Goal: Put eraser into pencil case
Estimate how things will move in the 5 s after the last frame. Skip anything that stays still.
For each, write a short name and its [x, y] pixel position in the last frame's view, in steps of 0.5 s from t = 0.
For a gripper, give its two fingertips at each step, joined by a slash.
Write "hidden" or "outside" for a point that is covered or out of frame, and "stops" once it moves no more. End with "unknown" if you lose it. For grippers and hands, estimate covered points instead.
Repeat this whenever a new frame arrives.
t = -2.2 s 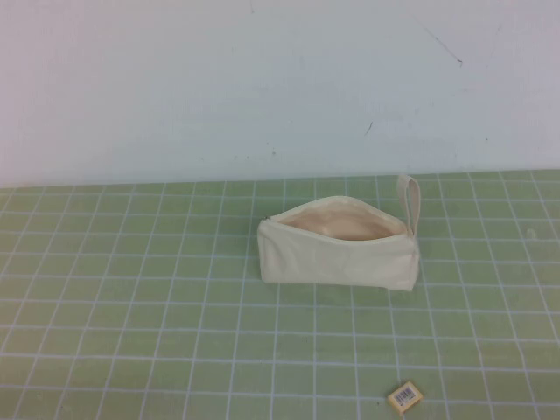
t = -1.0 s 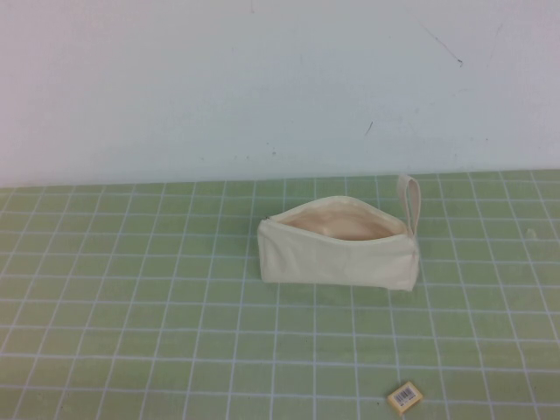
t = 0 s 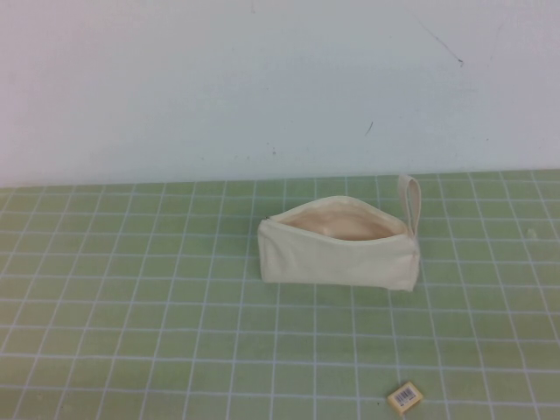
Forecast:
yellow eraser with barcode: [405, 397] [405, 397] [405, 397] [405, 397] [405, 397] [395, 395] [382, 392] [374, 390] hidden hidden [374, 397]
robot's right gripper: outside outside [543, 335]/[543, 335] [435, 399]/[435, 399] [399, 402]/[418, 369] [396, 414]/[415, 382] [389, 406]/[403, 383] [377, 369]/[381, 361] [372, 396]/[383, 362] [371, 401]/[380, 378] [368, 392]/[373, 380]

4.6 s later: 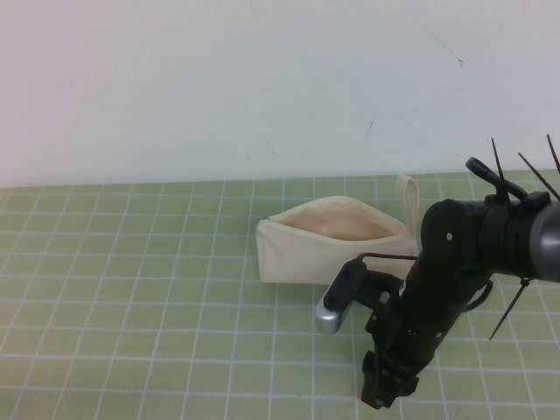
robot's right gripper: [371, 399]/[379, 380] [366, 388]/[370, 376] [362, 378]/[365, 366] outside/[385, 410] outside/[361, 398] outside/[358, 394] [374, 411]/[363, 395] [340, 369]/[332, 353] [303, 222]/[300, 205] [317, 205]/[325, 172] [368, 93]/[369, 92]

